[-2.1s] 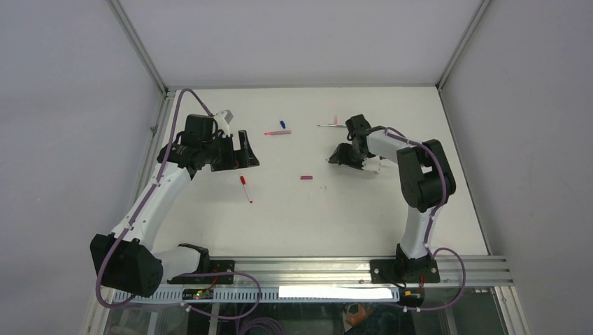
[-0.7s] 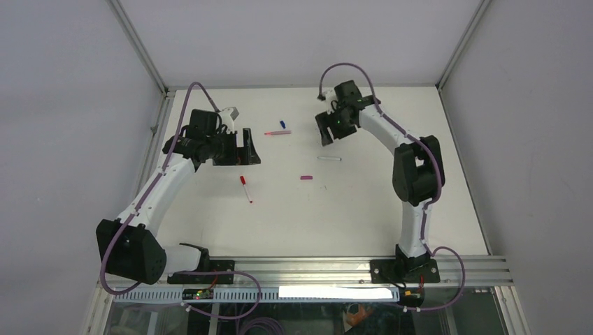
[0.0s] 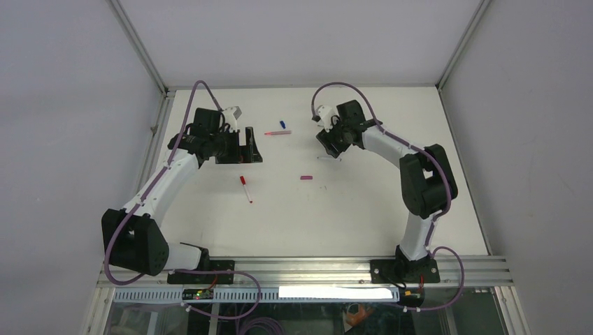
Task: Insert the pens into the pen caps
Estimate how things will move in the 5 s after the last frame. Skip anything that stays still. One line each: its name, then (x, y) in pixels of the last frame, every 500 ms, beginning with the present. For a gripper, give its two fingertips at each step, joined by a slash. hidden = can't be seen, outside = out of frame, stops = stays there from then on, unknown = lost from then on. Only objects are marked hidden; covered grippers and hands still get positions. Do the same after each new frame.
white pen with blue tip: (330, 158) (330, 158) (330, 158) (330, 157) (321, 145) (301, 123) (285, 117) (285, 121) (285, 125) (284, 130) (265, 149)
robot's left gripper: (240, 161)/(262, 160) (240, 160)/(262, 160) (240, 161)/(262, 160) (240, 161)/(262, 161) (243, 160)/(263, 160) (281, 148)/(297, 155) (285, 137)/(300, 143) (285, 133)/(293, 138) (287, 136)/(291, 138) (285, 139)/(286, 140) (266, 159)/(267, 159)
robot's right gripper: (328, 152)/(337, 141) (321, 155)/(329, 145) (321, 157)/(328, 148) (325, 159)/(328, 155) (325, 155)/(326, 155) (294, 105)/(294, 105) (286, 113)/(286, 113) (286, 117)/(286, 117) (286, 122)/(286, 122) (284, 125)/(285, 124) (298, 101)/(311, 102)

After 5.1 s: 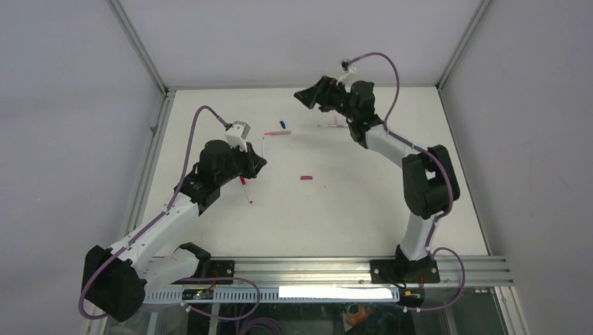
white pen with blue tip: (263, 151) (259, 154) (259, 155) (260, 156) (262, 156) (271, 156) (280, 144) (285, 136) stops
blue pen cap: (283, 124) (283, 124) (283, 124) (283, 124) hidden (296, 105) (292, 109) (286, 114) stops
pink highlighter with orange tip: (278, 133) (278, 133) (278, 133) (278, 133) (278, 133) (279, 134) (282, 129) (286, 125) (289, 121) stops
robot's left gripper: (264, 160)/(265, 160) (260, 164)/(261, 164) (262, 165)/(262, 165) (262, 166)/(262, 166) (261, 167)/(262, 167) (269, 169)/(270, 169) (284, 156)/(285, 156) (288, 143)/(289, 143) stops
robot's right gripper: (295, 94)/(309, 95) (279, 97)/(292, 94) (282, 117)/(294, 113) (279, 124)/(288, 120) (281, 123)/(282, 122) (294, 118)/(295, 118) (292, 101)/(292, 101) (285, 108)/(285, 108) (283, 108)/(284, 108) stops

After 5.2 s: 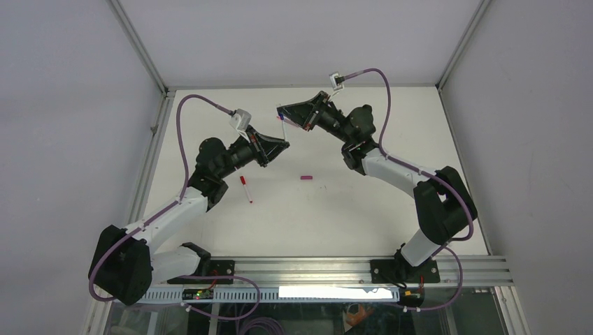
white pen with blue tip: (284, 132) (285, 134) (287, 135) (288, 136) (286, 143) (284, 148) (284, 147) (282, 146) (279, 146) (276, 145) (273, 145)
blue pen cap: (282, 115) (284, 117) (286, 118) (288, 120) (286, 128) (284, 134) (284, 134) (283, 134) (281, 134) (278, 135) (274, 135)
robot's left gripper: (288, 142)/(289, 142) (288, 142)/(288, 142) (287, 144)/(288, 144) (289, 143)/(290, 144) (290, 147)/(291, 147) (286, 153)/(287, 154) (285, 151)/(286, 152) (281, 149)/(282, 150) (280, 150)/(281, 151) (276, 149)/(276, 149) (272, 149)/(273, 149)
robot's right gripper: (279, 107)/(280, 107) (279, 108)/(279, 108) (280, 113)/(280, 113) (286, 114)/(286, 114) (283, 120)/(283, 120) (283, 128)/(283, 128) (283, 129)/(283, 129) (282, 129)/(282, 129) (281, 132)/(281, 132) (279, 135)/(279, 134) (275, 136)/(275, 136)

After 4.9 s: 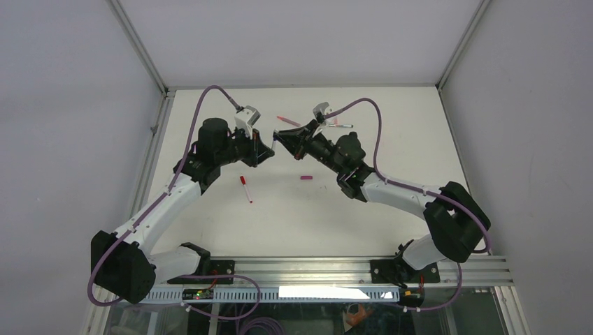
white pen with blue tip: (273, 145) (268, 147) (263, 158) (265, 179) (270, 186) stops
blue pen cap: (274, 136) (268, 134) (259, 143) (261, 166) (266, 175) stops
pink highlighter with orange tip: (288, 121) (288, 121) (288, 121) (288, 121) (288, 121) (288, 121) (288, 121) (288, 122) (286, 125) (289, 129) (290, 135)
robot's left gripper: (272, 149)/(273, 149) (269, 149)/(269, 150) (263, 150)/(263, 150) (251, 154)/(252, 154) (245, 160)/(246, 160) (239, 162)/(249, 162) (236, 161)/(249, 160) (236, 161)/(249, 160) (237, 163)/(250, 162) (238, 164)/(251, 163) (249, 163)/(262, 165)
robot's right gripper: (275, 137)/(276, 137) (269, 130)/(269, 129) (259, 150)/(260, 149) (260, 162)/(261, 162) (266, 173)/(266, 173) (259, 170)/(269, 167) (287, 105)/(299, 101) (283, 124)/(290, 118) (285, 125)/(291, 118) (279, 125)/(279, 125) (294, 128)/(295, 128)

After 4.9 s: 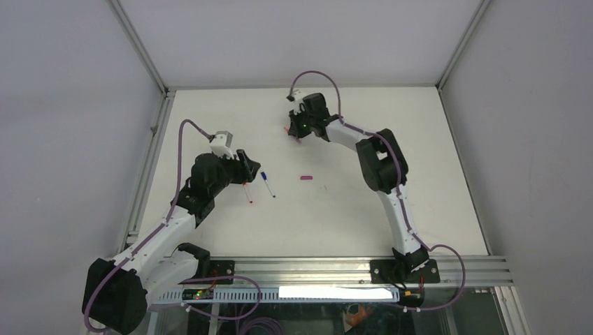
pink highlighter with orange tip: (293, 135) (282, 135) (271, 134) (262, 134) (263, 133) (263, 143) (261, 148) stops
robot's left gripper: (245, 163)/(259, 164) (264, 151)/(275, 154) (267, 145)/(277, 148) (268, 144)/(271, 145) (267, 144)/(268, 144) (265, 156)/(266, 156) (263, 159)/(264, 159) stops
robot's right gripper: (290, 131)/(291, 131) (275, 119)/(276, 119) (267, 122)/(267, 122) (262, 132)/(262, 132) (262, 131)/(263, 131) (308, 97)/(319, 98) (321, 108)/(332, 106) (331, 111)/(342, 110) (333, 118)/(340, 117) stops

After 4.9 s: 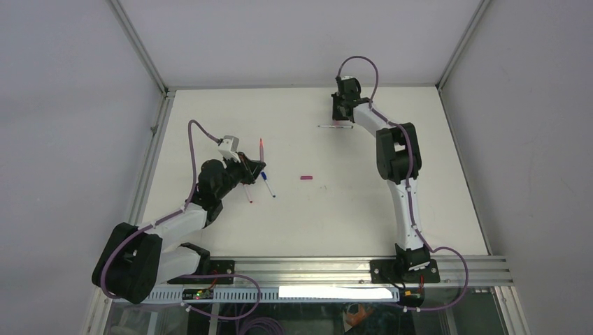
pink highlighter with orange tip: (261, 152) (260, 152) (266, 158) (272, 164) (288, 156) (292, 150) (292, 149) (292, 148) (293, 147) (294, 145) (297, 145)
translucent orange cap: (338, 125) (336, 126) (329, 127) (322, 128) (299, 127) (291, 130) (291, 131) (292, 132) (293, 134) (294, 133) (298, 131)
white pen with green end: (335, 127) (335, 129) (336, 133) (337, 138) hidden (340, 139) (340, 139) (340, 139) hidden hidden hidden
robot's left gripper: (263, 163)/(264, 163) (262, 162)/(263, 163) (260, 164)/(262, 164) (271, 174)/(272, 174) (290, 167)/(291, 167) (292, 161)/(293, 162) (292, 160)/(293, 161) (292, 159)/(293, 160) (292, 159)/(293, 159) (294, 158)/(295, 159) (299, 148)/(299, 148)
robot's right gripper: (336, 117)/(337, 117) (336, 121)/(336, 121) (329, 126)/(330, 126) (321, 123)/(321, 123) (294, 120)/(295, 120) (288, 120)/(289, 120) (289, 124)/(289, 124) (291, 124)/(291, 124) (291, 125)/(291, 125) (292, 128)/(292, 128) (298, 118)/(298, 118)

